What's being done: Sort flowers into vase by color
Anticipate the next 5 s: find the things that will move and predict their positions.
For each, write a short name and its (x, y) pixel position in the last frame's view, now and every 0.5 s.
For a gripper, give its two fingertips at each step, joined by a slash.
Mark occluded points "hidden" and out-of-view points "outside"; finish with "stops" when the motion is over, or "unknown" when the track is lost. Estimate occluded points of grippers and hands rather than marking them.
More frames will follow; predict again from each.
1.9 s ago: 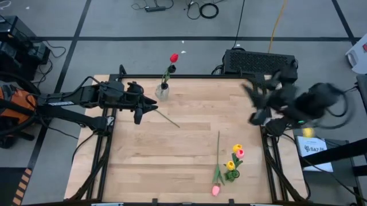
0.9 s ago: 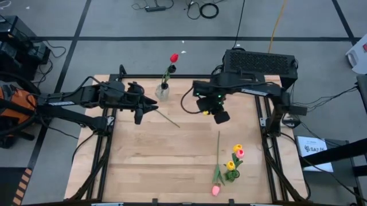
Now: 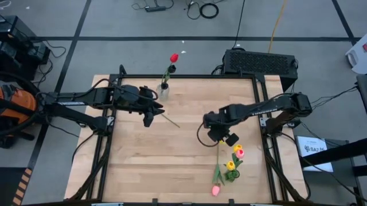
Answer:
pink tulip: (217, 170) (217, 170) (217, 170) (217, 169) (217, 169) (217, 169) (218, 169) (217, 169) (208, 161) (196, 129) (216, 86)
robot's right gripper: (217, 135)/(216, 134) (216, 145)/(213, 143) (219, 156)/(215, 154) (216, 157)/(214, 156) (212, 147)/(210, 146) (214, 152)/(211, 150) (221, 155)/(217, 153) (221, 156)/(218, 154) (213, 150)/(213, 150) (197, 120)/(197, 120) (224, 91)/(224, 91)

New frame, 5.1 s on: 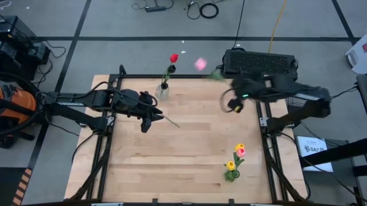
pink tulip: (220, 77) (229, 69) (241, 88) (254, 123) (267, 158) (257, 165) (244, 169) (237, 166) (234, 167) (232, 164) (235, 171)
robot's right gripper: (232, 88)/(232, 88) (241, 85)/(241, 85) (232, 106)/(232, 106) (243, 140)/(243, 140) (257, 172)/(257, 172) (247, 183)/(247, 183) (242, 175)/(242, 175) (237, 168)/(237, 168) (234, 166)/(234, 166) (233, 166)/(233, 166) (233, 171)/(234, 169)

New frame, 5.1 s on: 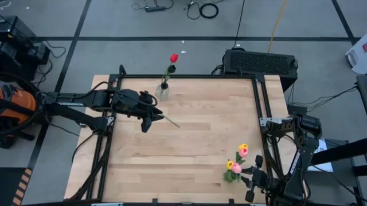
red tulip: (154, 109) (154, 109) (154, 109) (154, 109) (154, 109) (154, 109) (154, 109) (154, 109) (154, 109) (154, 109) (149, 100)
robot's left gripper: (163, 112)/(164, 117) (163, 112)/(164, 117) (163, 112)/(164, 117) (162, 112)/(163, 116) (159, 112)/(160, 117) (139, 101)/(141, 105) (142, 108)/(144, 112) (141, 109)/(143, 113) stops
robot's right gripper: (234, 172)/(234, 169) (242, 172)/(243, 169) (248, 163)/(248, 160) (227, 126)/(227, 126) (191, 112)/(191, 112) (178, 115)/(178, 115) (167, 111)/(168, 110) (161, 118)/(164, 115) (168, 122)/(171, 119) (170, 124)/(171, 124) (165, 118)/(165, 118)

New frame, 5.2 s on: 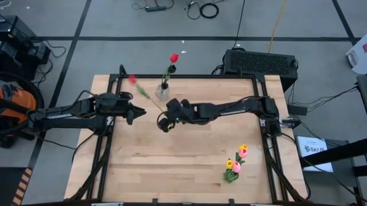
red tulip: (147, 96) (145, 79) (139, 81) (138, 83) (137, 85) (136, 86) (137, 83) (141, 74) (145, 66) (151, 70) (156, 77)
robot's left gripper: (144, 110)/(146, 113) (147, 100)/(147, 102) (144, 87)/(144, 88) (146, 86)/(145, 88) (145, 82)/(145, 83) (145, 83)/(145, 83) (141, 78)/(141, 78) (148, 69)/(148, 69) (150, 61)/(150, 61) (158, 69)/(158, 69) (162, 76)/(162, 77)
robot's right gripper: (165, 113)/(165, 113) (164, 102)/(164, 102) (161, 102)/(161, 102) (160, 104)/(160, 104) (160, 108)/(160, 108) (160, 108)/(160, 108) (171, 103)/(175, 98) (182, 98)/(187, 94) stops

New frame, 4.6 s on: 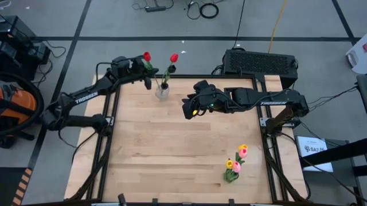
red tulip: (153, 72) (157, 78) (155, 80) (153, 82) stops
robot's left gripper: (158, 70)/(158, 70) (162, 76)/(163, 78) (161, 74)/(163, 80) (149, 74)/(153, 81) (141, 82)/(144, 89) (147, 98)/(147, 105) (152, 119)/(150, 128) (144, 123)/(141, 133) (140, 120)/(137, 130) (142, 122)/(138, 131) (143, 116)/(142, 125)
robot's right gripper: (183, 100)/(187, 96) (183, 97)/(188, 94) (184, 98)/(188, 95) (184, 96)/(189, 92) (184, 96)/(189, 92) (187, 102)/(191, 98) (198, 125)/(201, 119) (204, 128)/(205, 122) (207, 122)/(208, 117) (207, 119)/(208, 114) (207, 119)/(208, 114)

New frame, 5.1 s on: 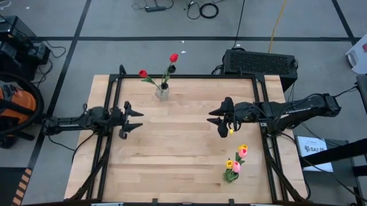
robot's right gripper: (207, 119)/(208, 114) (208, 121)/(209, 116) (219, 128)/(219, 123) (228, 123)/(227, 118) (230, 121)/(230, 115) stops

